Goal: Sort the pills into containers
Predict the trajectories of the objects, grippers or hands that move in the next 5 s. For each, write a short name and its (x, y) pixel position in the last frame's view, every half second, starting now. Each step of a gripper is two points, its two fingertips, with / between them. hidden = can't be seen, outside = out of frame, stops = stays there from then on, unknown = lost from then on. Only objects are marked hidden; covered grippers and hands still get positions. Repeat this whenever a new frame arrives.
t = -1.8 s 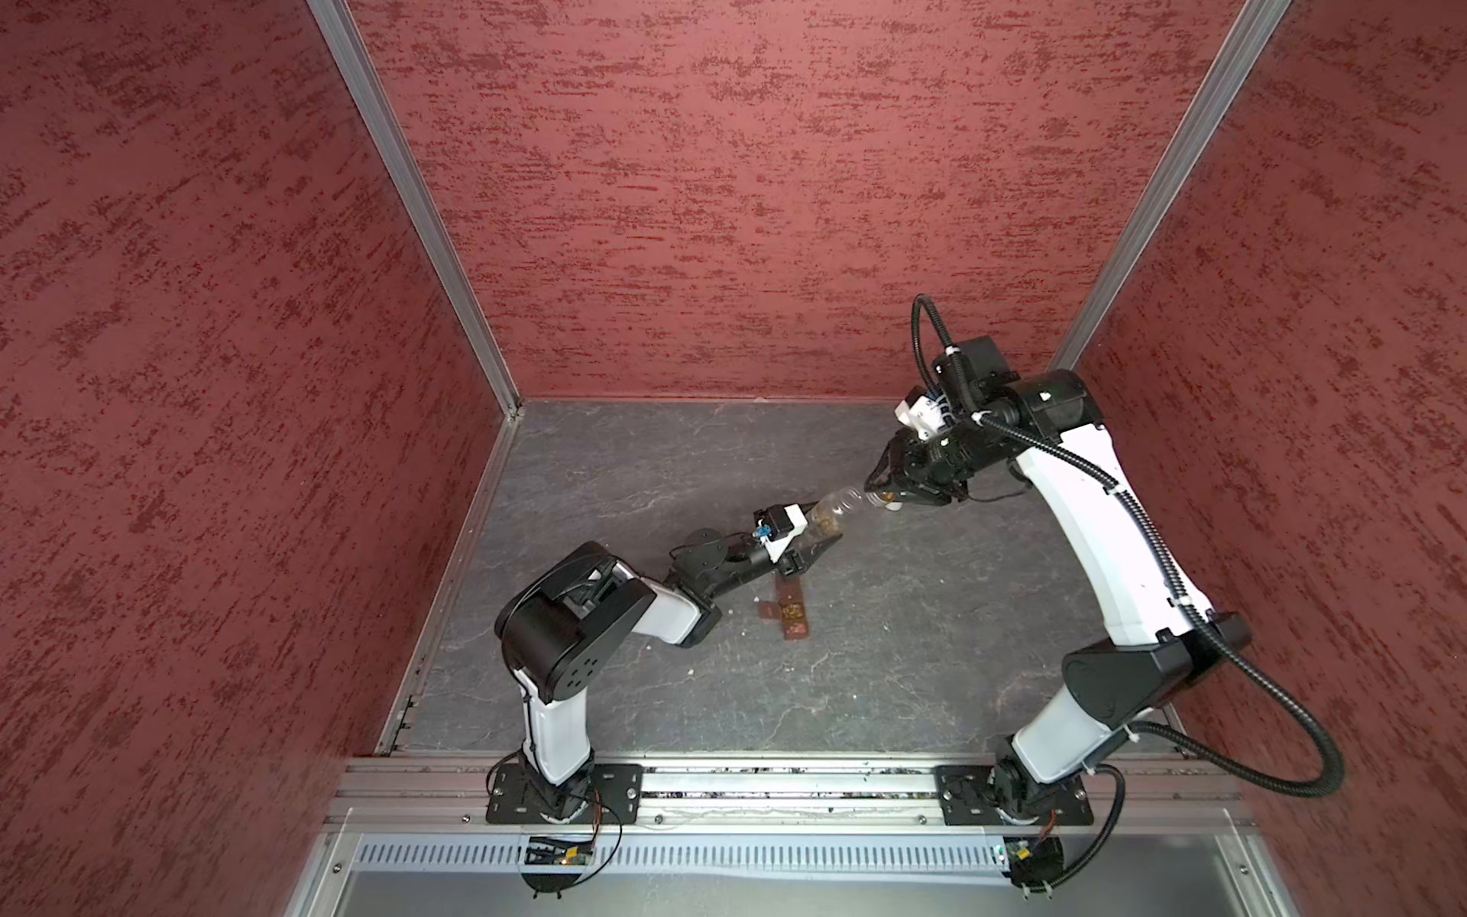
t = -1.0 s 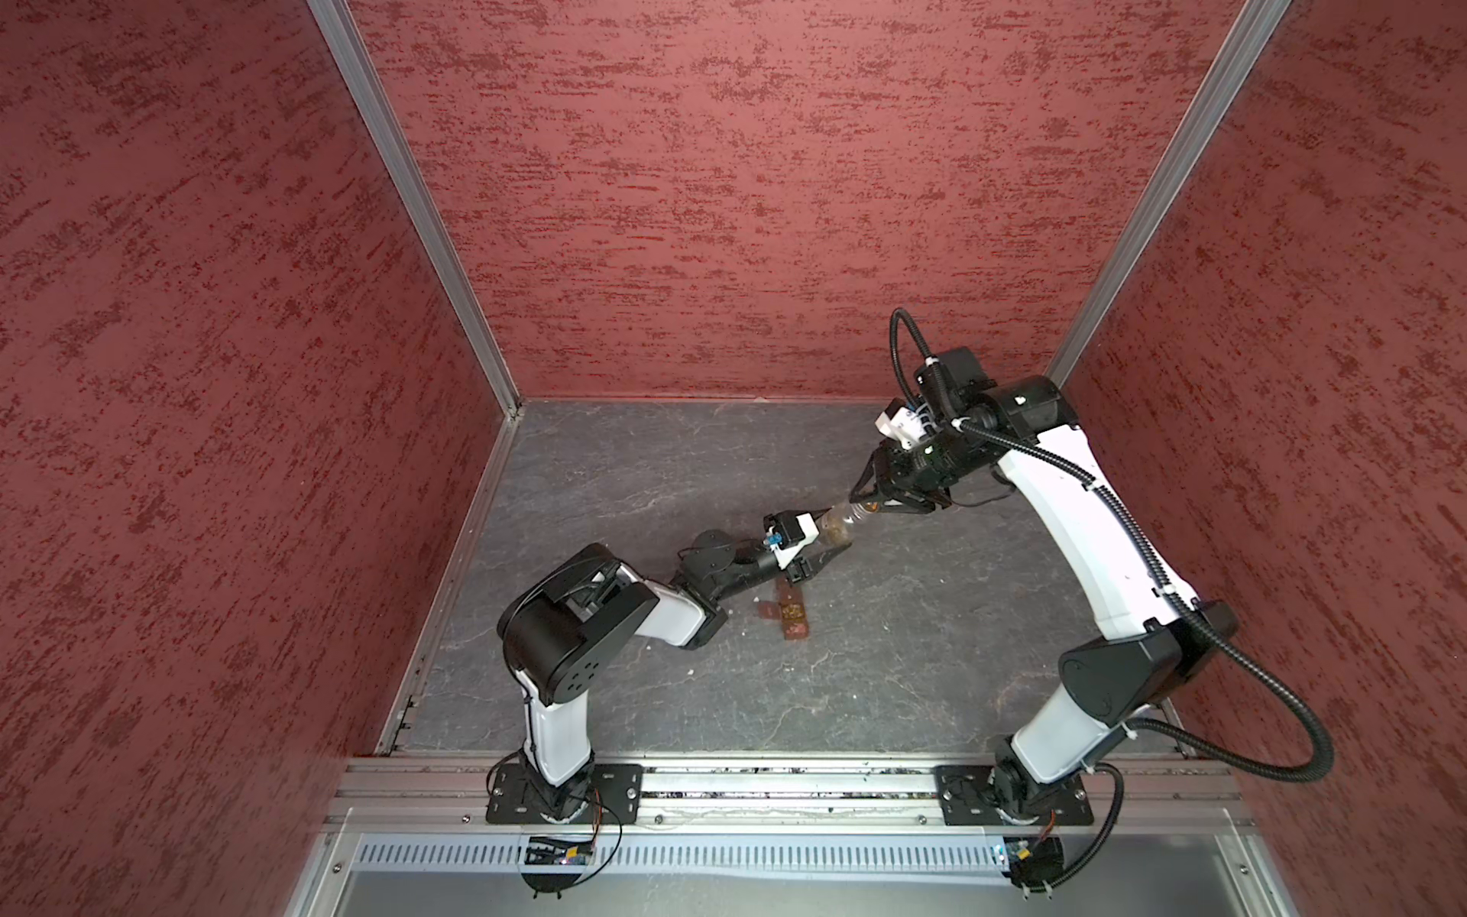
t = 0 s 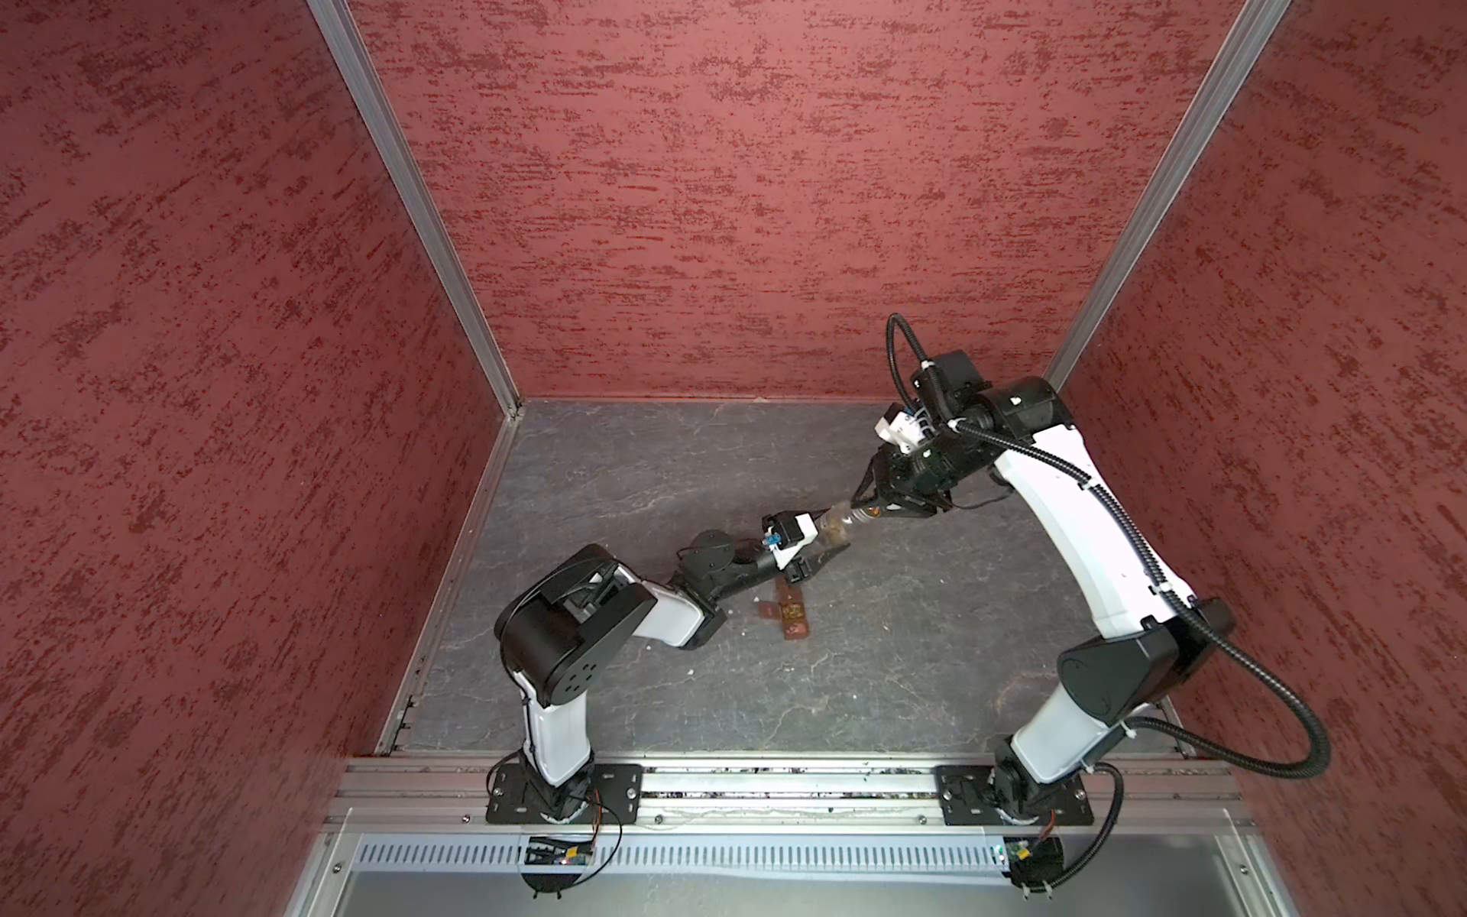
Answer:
robot's right gripper: (855, 505)/(876, 512) (849, 500)/(870, 508) (845, 503)/(866, 510) (837, 502)/(857, 515) (833, 501)/(857, 518) (832, 492)/(863, 509) (833, 494)/(864, 511) (832, 499)/(864, 516) (829, 504)/(864, 521) (838, 485)/(878, 498) (824, 479)/(864, 487)

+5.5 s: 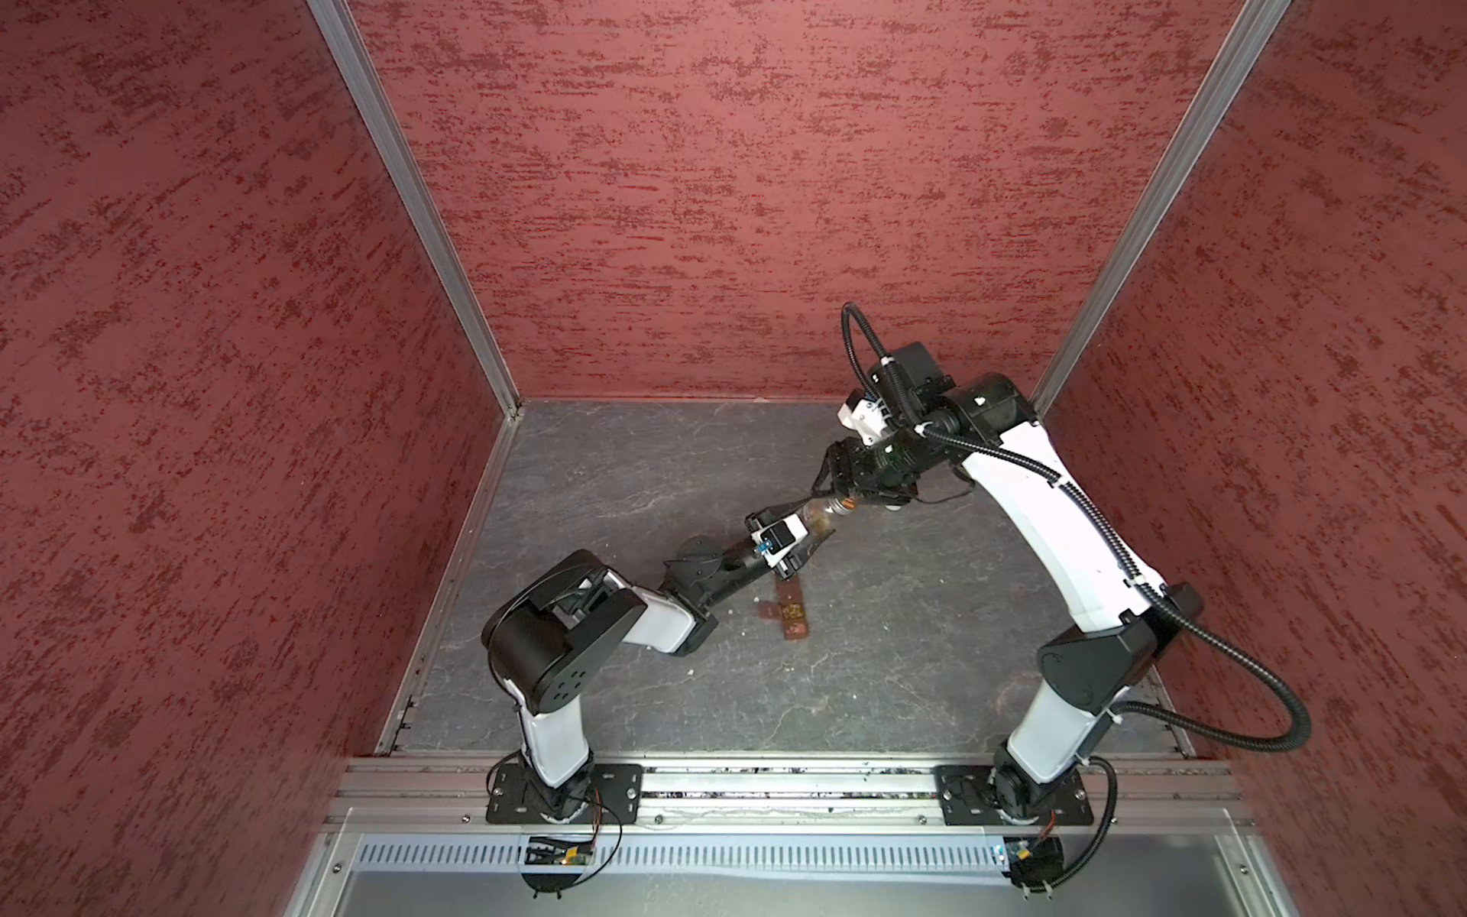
robot's right gripper: (814, 494)/(851, 499) (813, 509)/(850, 513) (828, 471)/(870, 476) (813, 478)/(853, 482) (812, 495)/(851, 497) (822, 487)/(866, 489) (813, 472)/(856, 474) (802, 492)/(842, 493) (805, 499)/(848, 498) (802, 465)/(846, 466) (796, 475)/(836, 475)

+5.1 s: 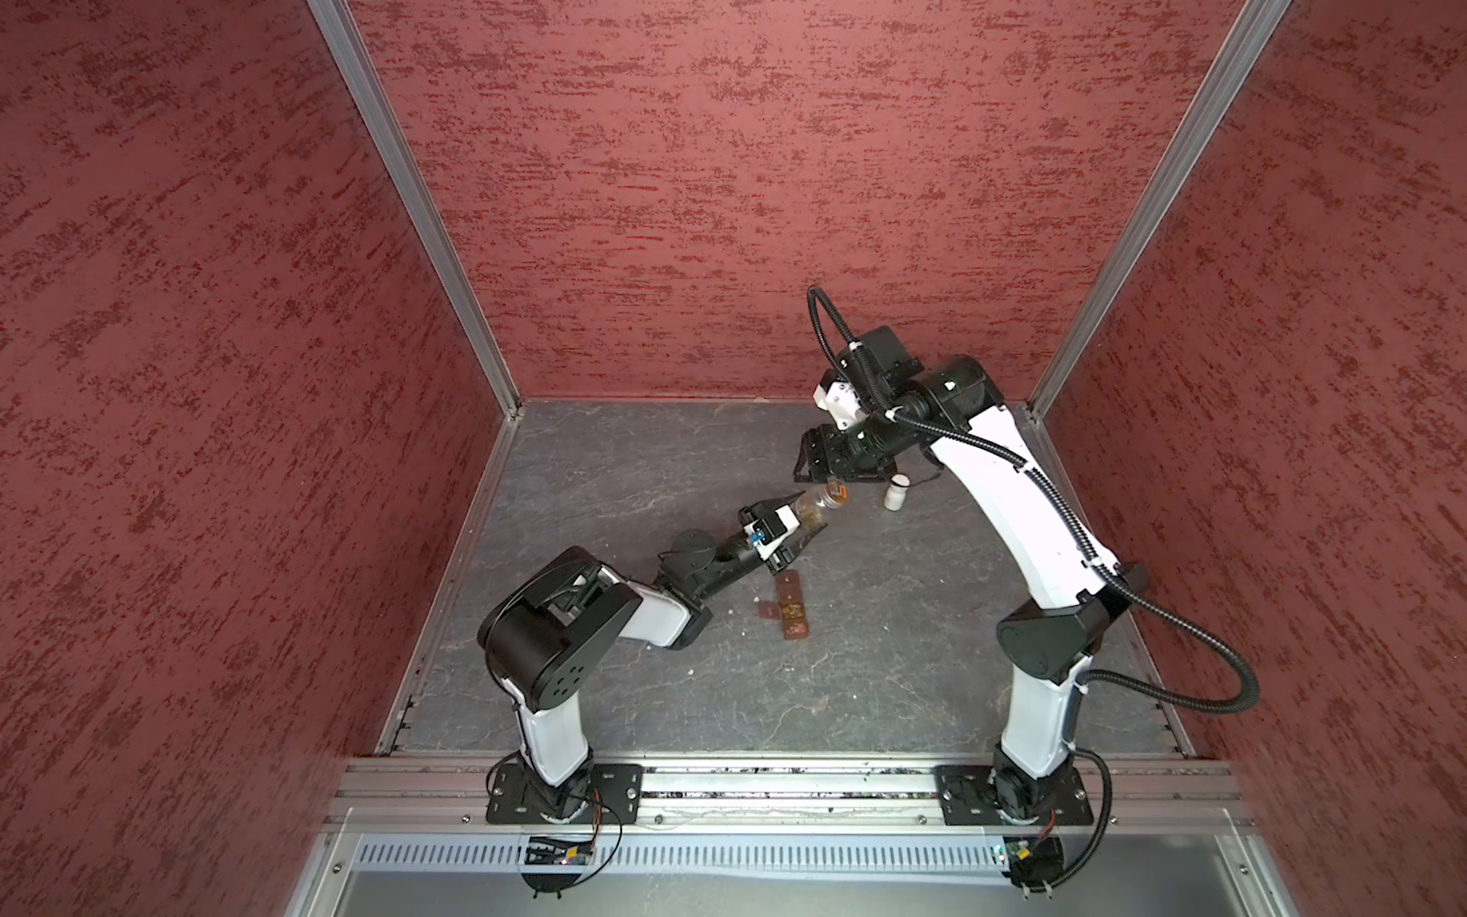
robot's left gripper: (805, 494)/(823, 521) (809, 497)/(826, 525) (801, 492)/(819, 519) (802, 492)/(820, 519) (802, 492)/(820, 519) (791, 482)/(827, 532) (769, 494)/(811, 544) (732, 505)/(780, 551) (681, 520)/(736, 550) (661, 535)/(714, 552) (659, 539)/(712, 555)
robot's right gripper: (797, 477)/(837, 477) (804, 487)/(843, 485) (815, 502)/(856, 499) (817, 494)/(851, 494) (818, 492)/(842, 492) (819, 491)/(842, 493) (823, 466)/(847, 468) (831, 457)/(855, 459) (809, 477)/(831, 478) (805, 491)/(826, 491) (803, 492)/(824, 492)

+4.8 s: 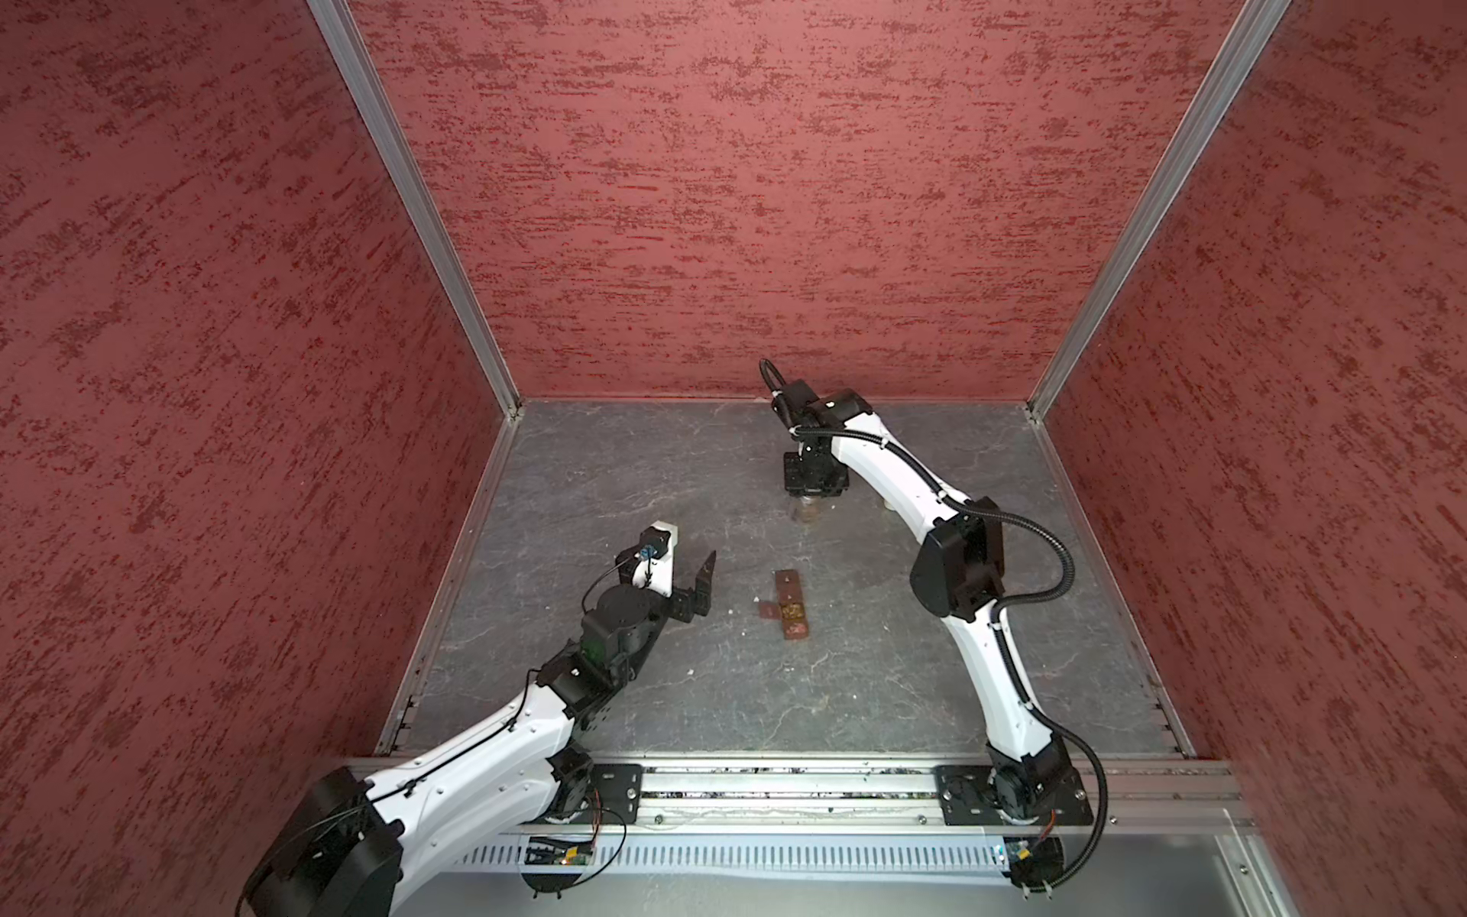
robot's left gripper: (660, 538)/(713, 554) (659, 540)/(712, 555) (664, 541)/(707, 550) (700, 592)/(726, 591) (728, 626)/(738, 625) (752, 619)/(761, 617) (768, 616)/(780, 614) (777, 612)/(790, 611) stops
robot's right gripper: (804, 491)/(825, 492) (799, 492)/(828, 492) (799, 482)/(834, 482) (834, 555)/(858, 558) (824, 593)/(838, 597) (816, 597)/(830, 601) (813, 599)/(827, 603) (811, 584)/(827, 589) (803, 600)/(820, 604) (800, 612)/(812, 615) (798, 611)/(805, 613)

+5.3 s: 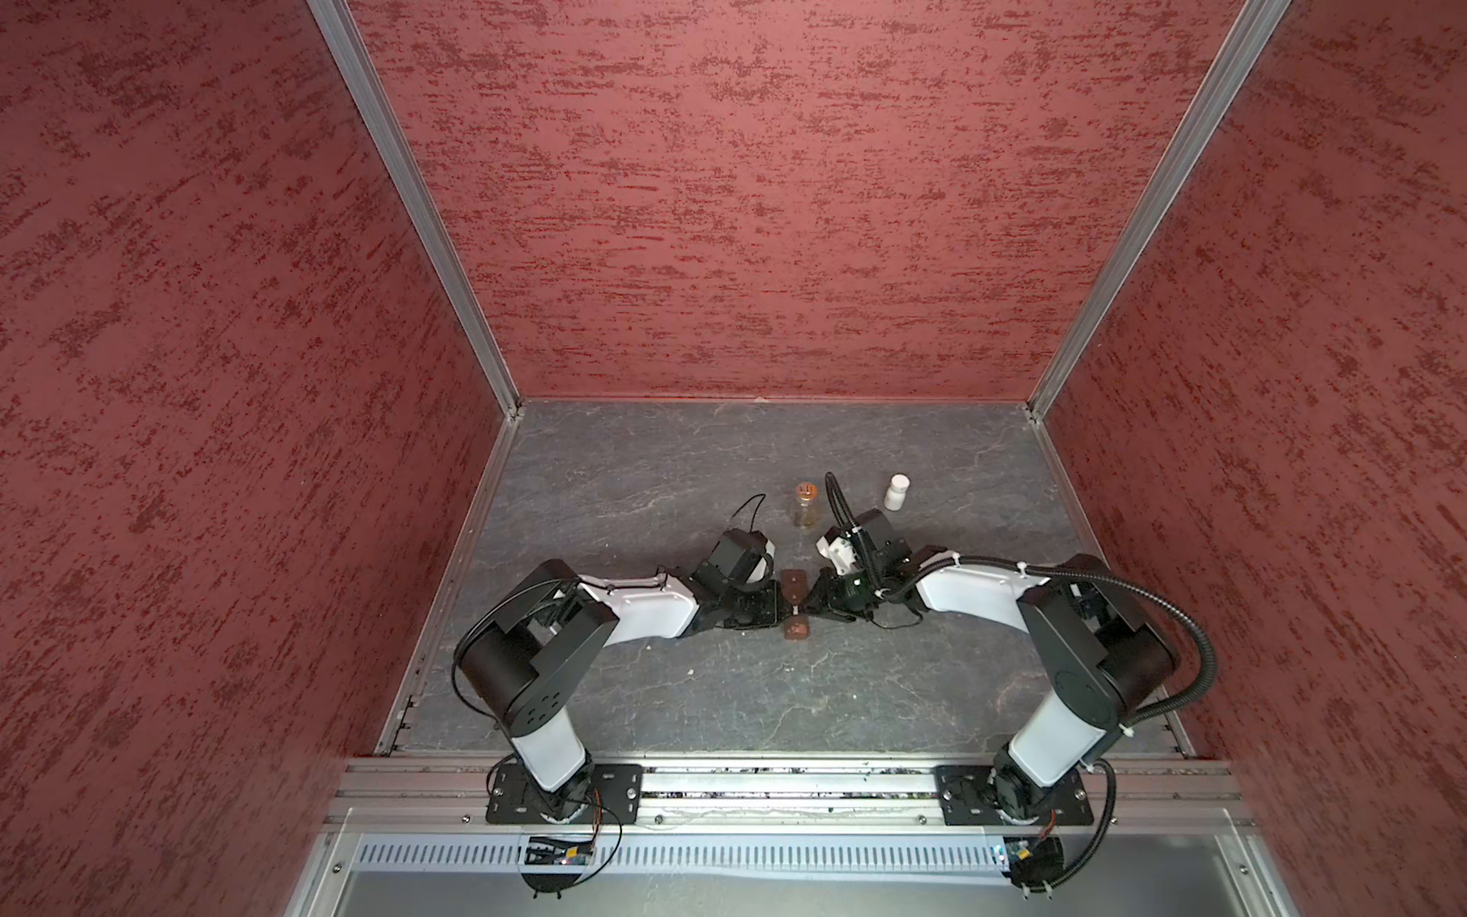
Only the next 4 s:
robot's left gripper: (785, 615)/(792, 614) (786, 615)/(792, 614) (760, 580)/(779, 580) (633, 538)/(670, 530) (538, 555)/(598, 531) (520, 565)/(577, 543) (559, 513)/(615, 504) stops
robot's right gripper: (799, 611)/(805, 613) (802, 609)/(806, 610) (824, 570)/(834, 572) (930, 525)/(961, 531) (959, 541)/(1009, 550) (973, 520)/(1025, 532) (966, 504)/(1021, 516) (955, 510)/(1010, 518) (954, 511)/(1008, 518)

